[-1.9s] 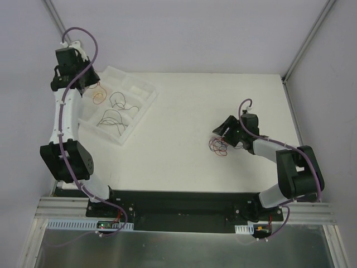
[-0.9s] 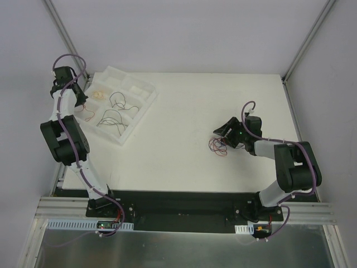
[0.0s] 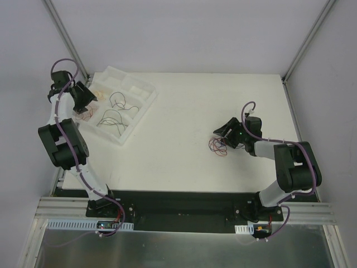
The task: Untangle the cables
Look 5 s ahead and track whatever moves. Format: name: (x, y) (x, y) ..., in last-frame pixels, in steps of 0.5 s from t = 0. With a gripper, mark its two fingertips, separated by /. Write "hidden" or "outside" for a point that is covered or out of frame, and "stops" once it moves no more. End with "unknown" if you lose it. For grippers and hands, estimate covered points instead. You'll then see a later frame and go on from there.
orange cable: (218, 146) (218, 146) (218, 146) (218, 146) (216, 145) (215, 145) (215, 144) (216, 145) (223, 139) (208, 100) (191, 91)
short dark purple cable: (230, 143) (230, 143) (230, 143) (230, 143) (229, 143) (227, 141) (224, 138) (224, 138) (228, 142) stops
robot's left gripper: (87, 108)/(96, 100) (86, 100)/(96, 90) (83, 105)/(99, 102) (77, 96)/(94, 91) (161, 113)/(170, 114) (198, 144)/(206, 142) (205, 147)/(210, 142) (209, 145)/(209, 144) (223, 140)/(224, 140) (219, 99)/(219, 100) (160, 64)/(160, 65)
robot's right gripper: (214, 132)/(221, 139) (212, 133)/(220, 139) (213, 132)/(221, 138) (213, 131)/(221, 137) (207, 133)/(214, 138) (216, 136)/(225, 141) (220, 145)/(229, 151) (220, 144)/(229, 150) (211, 139)/(220, 144) (214, 137)/(222, 143) (219, 134)/(226, 142)

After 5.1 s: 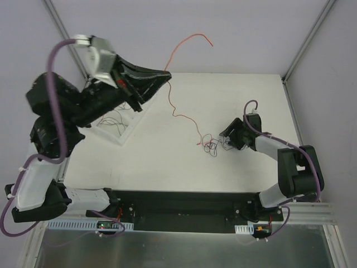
orange cable: (187, 92) (187, 135) (174, 155) (173, 155) (169, 154) (167, 154) (163, 129) (105, 96) (85, 109) stops
robot's left gripper: (173, 72)/(173, 73) (179, 135)/(180, 135) (175, 149)/(180, 149) (166, 153)/(180, 156) (166, 154)/(175, 157) (172, 158)/(173, 158) (167, 135)/(168, 135) (96, 88)/(97, 88) (83, 99)/(83, 99) (85, 98)/(85, 98) (83, 102)/(83, 101)
robot's right gripper: (221, 134)/(229, 142) (221, 134)/(229, 142) (220, 134)/(227, 142) (219, 134)/(226, 142) (219, 134)/(226, 142) (218, 134)/(226, 142) (218, 134)/(225, 142) (217, 134)/(224, 142) (215, 134)/(222, 142) stops

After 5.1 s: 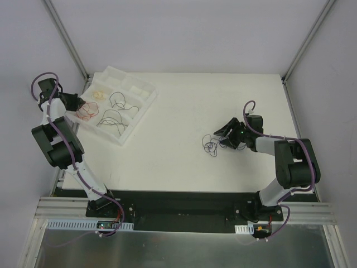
long dark purple cable: (212, 145) (212, 145) (212, 145) (212, 145) (212, 145) (211, 146) (209, 149) (209, 149) (208, 148) (199, 139) (184, 126)
short dark purple cable: (230, 143) (230, 143) (230, 143) (230, 143) (230, 143) (227, 143) (222, 143) (223, 142) (225, 142) (227, 143) (231, 145)
robot's left gripper: (82, 102)/(83, 102) (81, 105)/(82, 104) (80, 102)/(80, 101) (81, 109)/(81, 107) (76, 111)/(83, 98) (164, 117)/(175, 118) (192, 139)/(201, 142) (204, 139)/(209, 139) (206, 143)/(208, 143) (189, 130)/(190, 131) (143, 88)/(144, 88)
robot's right gripper: (215, 133)/(221, 141) (215, 133)/(221, 141) (215, 133)/(221, 141) (215, 133)/(221, 141) (215, 133)/(221, 141) (208, 136)/(215, 142) (211, 141)/(218, 145) (212, 136)/(219, 140) (209, 133)/(214, 136) (217, 137)/(217, 137) (229, 142)/(229, 142)

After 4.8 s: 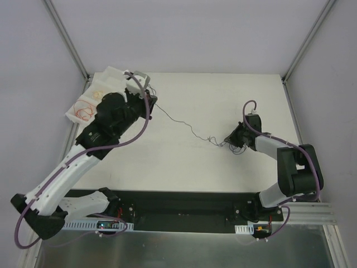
long dark purple cable: (185, 123) (182, 132) (178, 141) (176, 144) (175, 142) (174, 142) (172, 138) (164, 108) (138, 79) (127, 93) (125, 104)
short dark purple cable: (231, 145) (230, 145) (228, 145) (226, 145) stops
robot's left gripper: (156, 97)/(156, 97) (133, 78)/(134, 79) (166, 127)/(167, 128) (170, 138)/(183, 147) (173, 134)/(185, 144) (174, 144)/(179, 148) (178, 141)/(178, 142) (171, 109)/(172, 109) (142, 71)/(142, 71) (130, 86)/(131, 86) (127, 102)/(128, 101)

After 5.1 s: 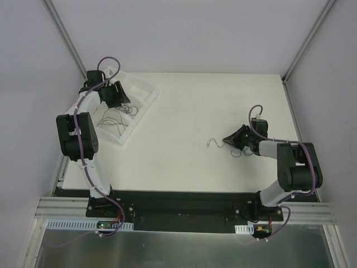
short dark purple cable: (224, 145) (209, 146) (188, 147) (187, 148) (186, 148) (187, 147) (171, 127) (140, 93) (127, 94) (128, 105) (123, 104)
dark blue cable: (242, 151) (226, 146) (205, 135) (202, 125) stops
robot's left gripper: (122, 104)/(130, 101) (131, 94)/(144, 92) (163, 132)/(173, 136) (177, 140)/(187, 141) (184, 147)/(185, 147) (184, 148)/(184, 148) (165, 123)/(166, 123) (132, 91)/(133, 91) (123, 93)/(123, 93) (122, 102)/(122, 101) (116, 100)/(116, 99)
robot's right gripper: (224, 139)/(224, 139) (221, 138)/(221, 138) (186, 139)/(191, 142) (206, 131)/(212, 136) (195, 141)/(201, 145) (196, 139)/(203, 144) (208, 135)/(215, 140) (206, 134)/(213, 139) stops

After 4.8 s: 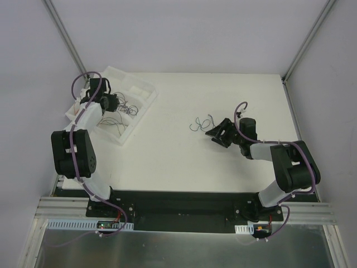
dark blue cable: (202, 125) (202, 125) (202, 125) (203, 125) (204, 125) (204, 126) (199, 140) (197, 141) (194, 139) (188, 134) (182, 130)
robot's left gripper: (118, 103)/(118, 103) (114, 103)/(117, 93) (135, 92)/(144, 85) (191, 124)/(198, 127) (197, 124)/(204, 128) (202, 129)/(203, 129) (197, 141)/(197, 141) (196, 141)/(197, 141) (195, 139)/(195, 139) (167, 128)/(168, 128) (149, 121)/(150, 122)
robot's right gripper: (206, 133)/(212, 138) (206, 133)/(212, 138) (209, 134)/(215, 140) (217, 116)/(224, 121) (211, 119)/(217, 123) (210, 118)/(216, 122) (206, 130)/(212, 135) (202, 133)/(204, 134) (203, 134)/(203, 134) (210, 134)/(210, 134) (210, 132)/(210, 132)

